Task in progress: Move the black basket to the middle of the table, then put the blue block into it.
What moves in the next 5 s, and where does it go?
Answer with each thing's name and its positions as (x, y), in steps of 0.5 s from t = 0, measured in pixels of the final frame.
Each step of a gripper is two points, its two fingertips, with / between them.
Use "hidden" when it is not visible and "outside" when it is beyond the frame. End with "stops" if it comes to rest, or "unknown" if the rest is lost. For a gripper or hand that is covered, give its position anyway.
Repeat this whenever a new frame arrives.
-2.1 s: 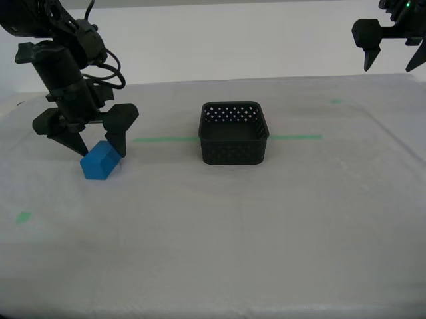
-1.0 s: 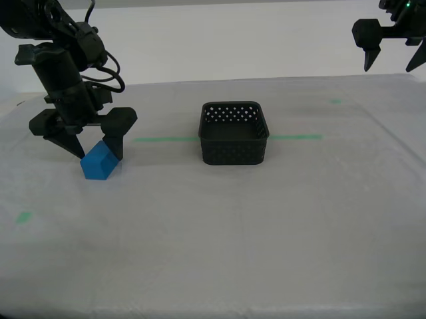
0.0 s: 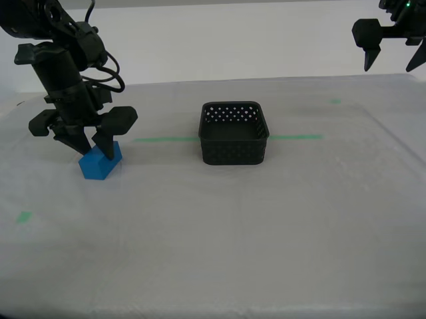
blue block: (100, 160) (99, 158) (98, 141) (120, 114) (154, 101) (190, 91) (231, 95) (233, 106) (233, 117) (234, 130) (234, 130)
left gripper: (91, 157)/(111, 159) (89, 155)/(110, 157) (87, 137)/(110, 139) (108, 111)/(132, 112) (143, 98)/(166, 98) (179, 89)/(201, 89) (222, 94)/(242, 94) (221, 100)/(244, 99) (220, 102)/(246, 101) (208, 104)/(249, 102) (206, 104)/(248, 103)

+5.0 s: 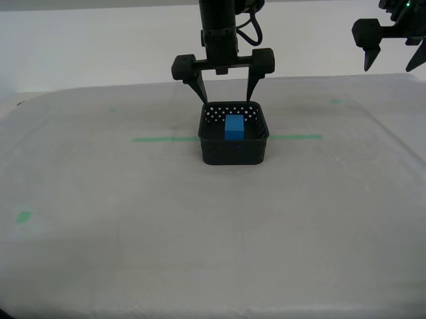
left gripper: (206, 104)/(248, 103) (209, 95)/(250, 94) (197, 76)/(238, 76) (174, 61)/(214, 62) (154, 53)/(193, 55) (136, 54)/(174, 55) (118, 64)/(156, 63) (104, 71)/(142, 69) (104, 69)/(142, 67) stops

